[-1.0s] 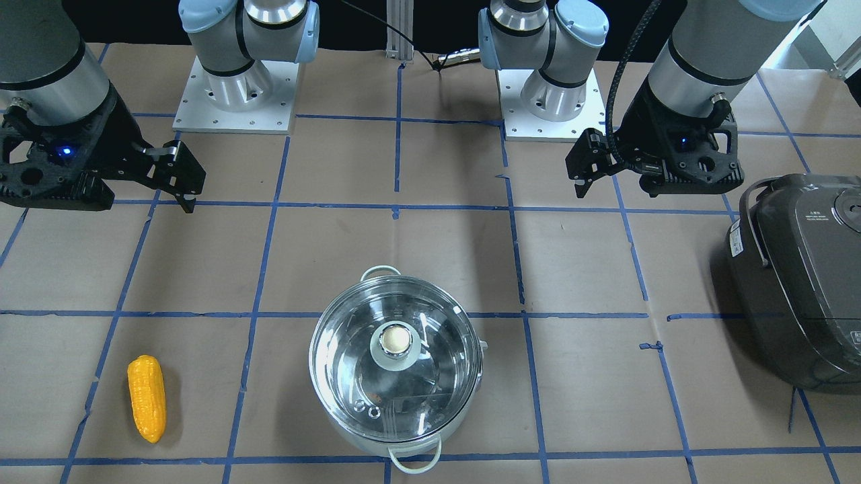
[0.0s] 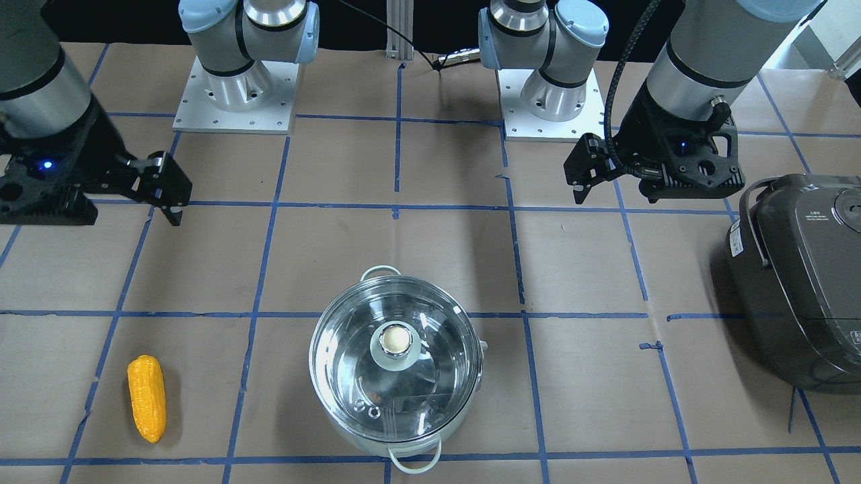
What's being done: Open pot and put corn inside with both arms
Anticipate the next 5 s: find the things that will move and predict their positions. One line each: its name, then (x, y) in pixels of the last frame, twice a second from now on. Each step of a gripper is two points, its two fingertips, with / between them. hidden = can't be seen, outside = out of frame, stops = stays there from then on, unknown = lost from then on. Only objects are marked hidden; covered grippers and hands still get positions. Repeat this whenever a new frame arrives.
yellow corn cob: (147, 398) (147, 398) (145, 399) (141, 400) (138, 402) (132, 384) (124, 358) (117, 332) (200, 328) (322, 353) (381, 368)
glass pot lid: (396, 358) (396, 358) (396, 358) (396, 358) (396, 358) (396, 358) (396, 358) (396, 358) (460, 333) (559, 335) (606, 350)
robot's left gripper: (643, 200)/(576, 200) (579, 236)/(511, 232) (454, 296)/(384, 292) (402, 344)/(335, 340) (415, 344)/(350, 341) (427, 344)/(364, 341) (426, 344)/(367, 342) (414, 344)/(380, 342) (466, 312)/(429, 310) (594, 322)/(557, 322) (654, 342)/(622, 343)
robot's right gripper: (175, 224)/(97, 223) (133, 307)/(60, 312) (149, 381)/(89, 394) (174, 391)/(123, 405) (162, 399)/(138, 405) (133, 385)/(107, 389) (118, 335)/(91, 337) (130, 330)/(102, 330) (219, 333)/(192, 333) (346, 340)/(320, 341) (405, 349)/(380, 350)

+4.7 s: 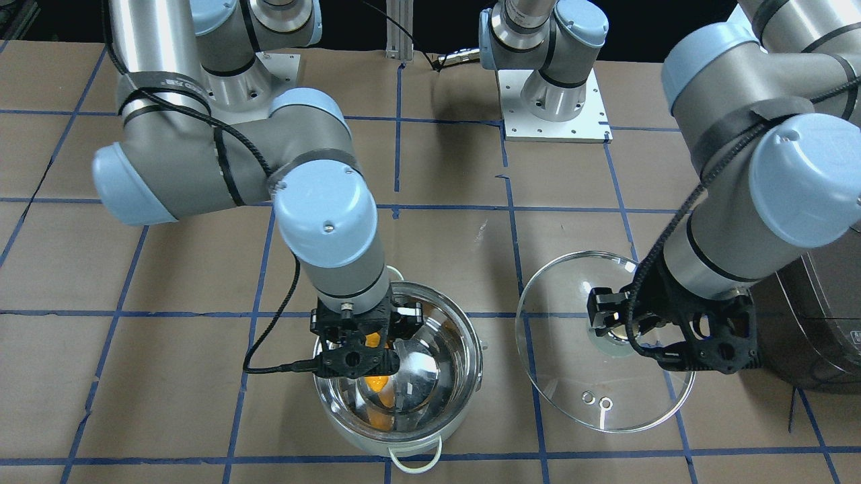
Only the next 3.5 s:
glass pot lid: (605, 342) (606, 357) (606, 372) (607, 380) stops
robot's left gripper: (631, 328)/(596, 329) (655, 351)/(626, 352) (634, 365)/(607, 366) (642, 365)/(597, 368) (674, 308)/(619, 312) (682, 225)/(620, 226) (653, 201)/(589, 198) (647, 202)/(584, 199)
robot's right gripper: (387, 344)/(362, 345) (407, 354)/(383, 356) (409, 361)/(386, 362) (416, 360)/(381, 363) (387, 312)/(334, 314) (292, 211)/(233, 214) (272, 172)/(210, 176) (269, 170)/(202, 173)

